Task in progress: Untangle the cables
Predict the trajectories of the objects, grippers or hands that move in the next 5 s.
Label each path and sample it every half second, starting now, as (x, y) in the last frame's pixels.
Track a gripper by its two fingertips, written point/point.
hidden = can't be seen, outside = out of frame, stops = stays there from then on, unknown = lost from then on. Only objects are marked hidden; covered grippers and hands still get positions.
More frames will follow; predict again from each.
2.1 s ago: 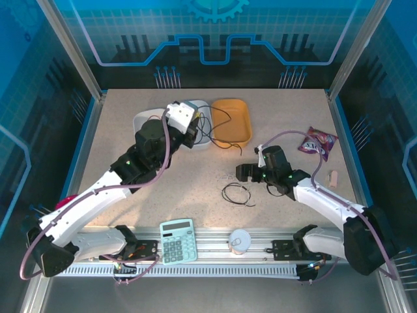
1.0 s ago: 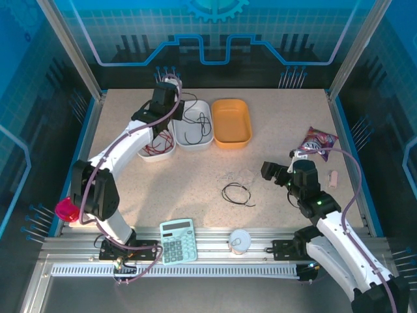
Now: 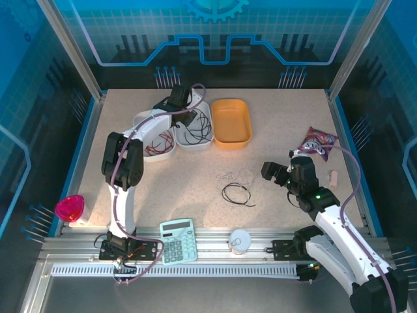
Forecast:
robot's left gripper: (187, 112)/(187, 113) (185, 104)/(190, 108) (179, 99)/(192, 110) (171, 97)/(190, 110) (169, 109)/(187, 113) (173, 123)/(188, 119) (181, 124)/(192, 121) (192, 120)/(192, 120) (188, 119)/(188, 119) (190, 122)/(195, 124) (186, 119)/(203, 124)

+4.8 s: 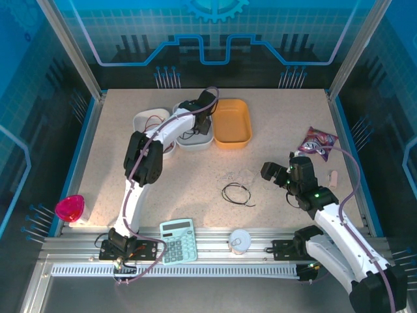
short black cable: (237, 194) (237, 194) (237, 194) (237, 194) (237, 194) (237, 194) (238, 191) (240, 184) (242, 178) (245, 170) (246, 166)
robot's left gripper: (189, 124)/(201, 128) (182, 118)/(201, 123) (199, 147)/(219, 154) (226, 174)/(235, 179) (230, 179)/(237, 184) (228, 184)/(234, 188) (228, 186)/(231, 188) (230, 179)/(230, 179) (231, 170)/(231, 170) (234, 162)/(235, 162) (235, 156)/(235, 156)
robot's right gripper: (266, 167)/(286, 175) (266, 167)/(286, 175) (268, 170)/(289, 178) (269, 170)/(290, 178) (269, 170)/(289, 179) (269, 170)/(289, 179) (269, 170)/(289, 179) (269, 170)/(289, 179) (265, 168)/(285, 176) (255, 169)/(275, 175) (254, 168)/(272, 173)

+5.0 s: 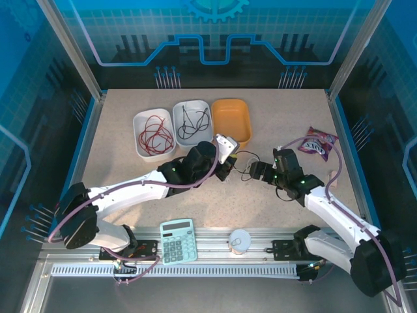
short black cable: (246, 166) (248, 160) (240, 154) (235, 150) (232, 148) (230, 148) (228, 151) (224, 165) (220, 177) (219, 180) (225, 181)
thin white cable: (242, 173) (245, 174) (244, 175) (243, 175) (241, 174) (240, 173) (238, 172) (241, 172) (248, 173) (251, 174) (247, 172)
robot's left gripper: (235, 156)/(235, 156) (232, 150)/(232, 150) (223, 142)/(223, 143) (217, 137)/(217, 137) (214, 137)/(214, 137) (212, 138)/(212, 138) (211, 140)/(211, 140) (204, 153)/(204, 153) (203, 167)/(203, 167) (199, 169)/(199, 169) (211, 166)/(211, 166)
robot's right gripper: (254, 168)/(272, 173) (259, 172)/(273, 176) (262, 173)/(276, 178) (262, 174)/(275, 179) (249, 173)/(262, 172) (237, 176)/(250, 172) (237, 170)/(241, 169) (249, 166)/(251, 166) (261, 166)/(263, 166) (266, 168)/(268, 168) (251, 162)/(253, 162)

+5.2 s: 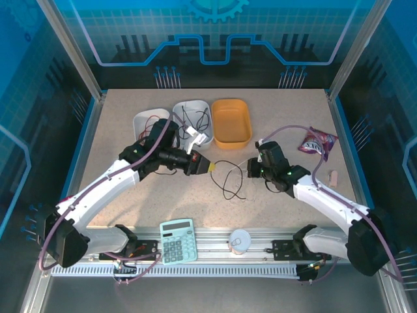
short black cable: (228, 181) (224, 200) (212, 160) (201, 117) (194, 122) (192, 126) stops
thin white cable: (245, 170) (262, 161) (261, 164) (261, 168) (259, 169) (259, 170) (258, 170) (257, 170) (255, 171) (253, 172) (248, 173)
robot's left gripper: (214, 167)/(214, 167) (210, 182)/(210, 182) (195, 147)/(195, 147) (189, 107)/(189, 107) (183, 109)/(183, 109) (184, 116)/(184, 116) (185, 117)/(185, 117) (182, 120)/(186, 120) (171, 119)/(191, 121) (178, 130)/(199, 131) (211, 156)/(228, 162)
robot's right gripper: (250, 163)/(251, 163) (278, 156)/(279, 156) (274, 162)/(275, 162) (274, 166)/(274, 166) (272, 168)/(272, 168) (271, 169)/(271, 169) (271, 170)/(272, 170) (271, 171)/(271, 171) (269, 168)/(270, 169) (266, 169)/(269, 169) (264, 169)/(266, 170)

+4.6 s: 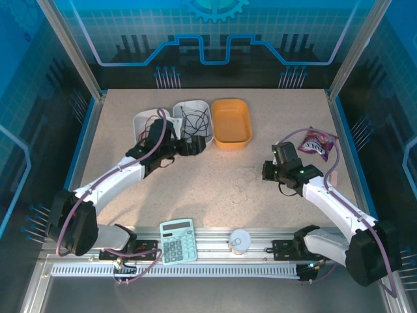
thin white cable: (252, 172) (247, 174) (242, 175) (239, 176) (239, 177) (239, 176) (238, 167) (238, 157) (236, 146) (233, 133) (232, 126)
thin white cable: (242, 190) (242, 190) (241, 190) (240, 190) (240, 189) (239, 188) (240, 185) (241, 181) (242, 179) stops
robot's left gripper: (184, 140)/(204, 141) (211, 162)/(228, 166) (198, 159)/(217, 160) (184, 162)/(205, 159) (178, 164)/(199, 159) (179, 164)/(200, 161) (181, 163)/(202, 161) (184, 163)/(204, 161) (186, 163)/(206, 162) (184, 160)/(204, 159) (178, 160)/(198, 159)
robot's right gripper: (266, 169)/(268, 169) (261, 171)/(265, 171) (243, 176)/(256, 174) (234, 177)/(246, 172) (242, 176)/(245, 174) (251, 160)/(251, 160) (256, 147)/(256, 147) (255, 135)/(256, 134) (254, 138)/(254, 138) (246, 121)/(246, 121) (240, 106)/(241, 106)

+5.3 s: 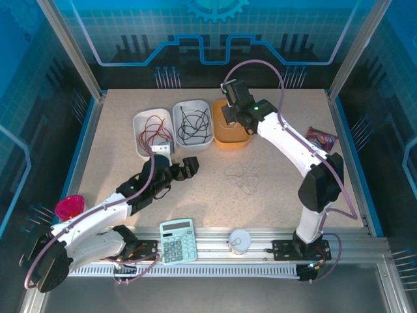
robot's right gripper: (234, 108)/(234, 108) (233, 114)/(233, 113) (237, 120)/(238, 119) (228, 127)/(236, 124) (233, 126)/(244, 122) (240, 162)/(255, 156) (250, 178)/(263, 175) (246, 178)/(256, 176) (248, 180)/(255, 179) (247, 177)/(253, 176) (250, 174)/(251, 174)

